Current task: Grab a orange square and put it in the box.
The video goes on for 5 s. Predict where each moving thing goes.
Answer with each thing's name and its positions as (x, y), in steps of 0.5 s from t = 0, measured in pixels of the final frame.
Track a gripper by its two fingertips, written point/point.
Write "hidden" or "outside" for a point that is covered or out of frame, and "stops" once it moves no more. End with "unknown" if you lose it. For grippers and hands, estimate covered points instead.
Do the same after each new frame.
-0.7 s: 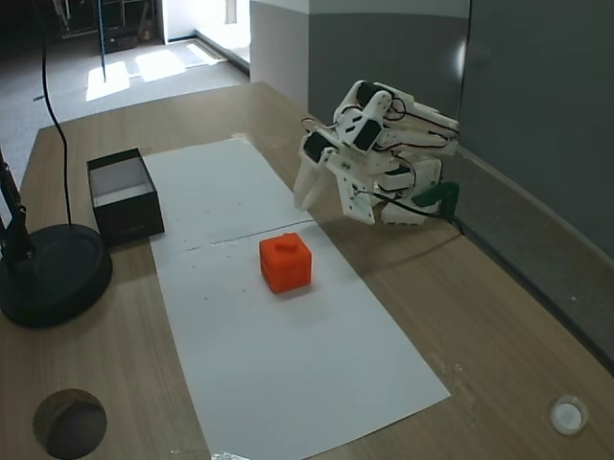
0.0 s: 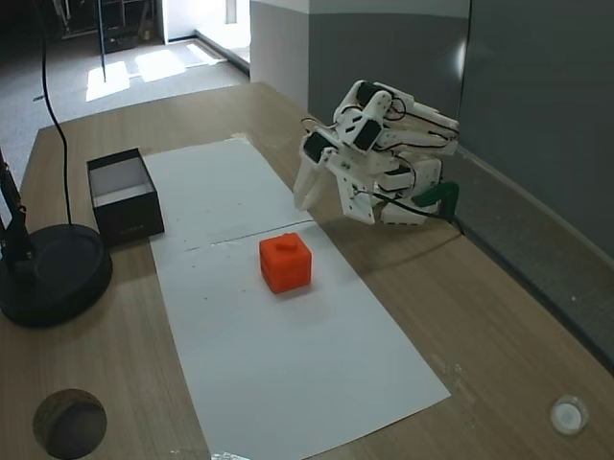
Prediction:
orange cube: (285, 263) (285, 263) (285, 263) (285, 263) (285, 263) (284, 263) (282, 262) (237, 213) (164, 132) (132, 117) (126, 146)
white robot gripper: (297, 207)/(304, 210) (292, 205)/(299, 209) (287, 204)/(295, 207) (273, 180)/(293, 193) (271, 212)/(303, 210) (271, 258)/(305, 237) (266, 272)/(299, 247) (219, 221)/(250, 206) (143, 132)/(174, 133) (111, 113)/(140, 121) (108, 140)/(133, 151)

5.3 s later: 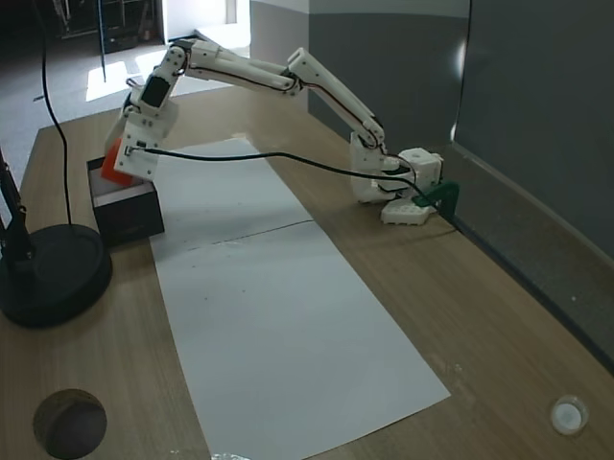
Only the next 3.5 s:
orange cube: (123, 163) (126, 196) (127, 202) stops
white robot gripper: (106, 156)/(129, 169) (106, 159)/(132, 172) (155, 84)/(165, 91) (255, 10)/(258, 17) (288, 59)/(290, 66) (274, 112)/(275, 118) (278, 181)/(285, 185) (294, 203)/(300, 206)

